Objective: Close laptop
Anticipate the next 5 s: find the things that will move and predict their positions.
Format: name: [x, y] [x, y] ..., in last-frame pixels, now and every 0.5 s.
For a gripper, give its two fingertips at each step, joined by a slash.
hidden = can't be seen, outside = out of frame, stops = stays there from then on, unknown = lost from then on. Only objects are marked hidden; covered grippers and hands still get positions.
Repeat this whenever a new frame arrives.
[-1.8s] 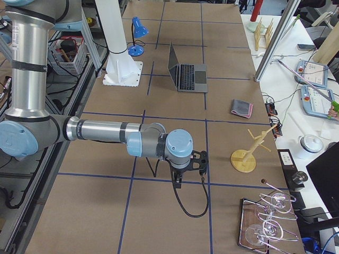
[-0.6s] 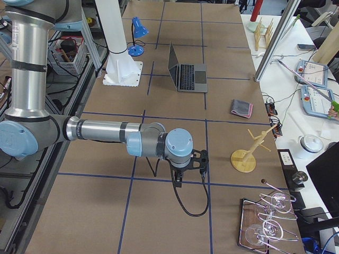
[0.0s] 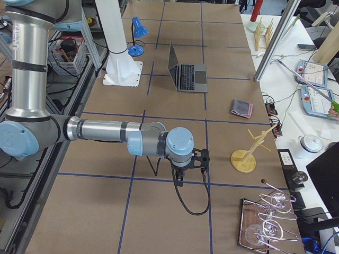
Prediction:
left gripper: [179, 186]/[181, 186] [182, 182]/[184, 182] [182, 163]/[184, 163] [180, 134]/[183, 134] [178, 106]/[180, 106] [168, 89]/[171, 89] [163, 81]/[166, 81] [161, 77]/[163, 77] [158, 74]/[161, 74] [163, 72]/[166, 72] [170, 71]/[172, 71]
right gripper: outside outside outside outside [180, 13]/[182, 13] [169, 28]/[171, 28] [164, 37]/[167, 37] [164, 43]/[166, 43] [164, 48]/[166, 48] [169, 48]/[171, 48] [176, 48]/[178, 48]

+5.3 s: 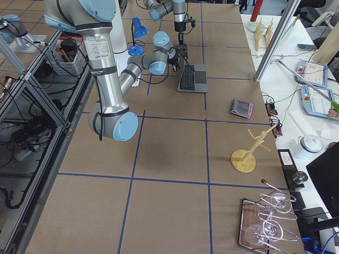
left gripper: [174, 71]/[176, 71] [182, 72]/[184, 72] [190, 73]/[192, 73] [194, 76]/[196, 76] [197, 78]/[199, 78] [200, 77]/[202, 77] [203, 76]/[205, 76] [206, 75]/[208, 75] [202, 94]/[204, 93] [198, 112]/[201, 112] [194, 134]/[197, 133]
right gripper: [180, 47]/[182, 47] [186, 49]/[188, 49] [192, 50]/[195, 50] [196, 54]/[198, 54] [199, 58]/[201, 58] [200, 60]/[202, 60] [200, 63]/[203, 63] [201, 65]/[203, 65] [203, 56]/[205, 56] [205, 46]/[207, 46] [206, 41]/[208, 41]

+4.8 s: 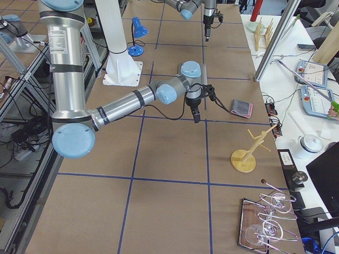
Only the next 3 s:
left gripper: [196, 122]/[199, 122] [192, 147]/[195, 146] [187, 172]/[191, 171] [184, 181]/[187, 181] [181, 184]/[184, 184] [179, 186]/[181, 186] [176, 188]/[179, 188]

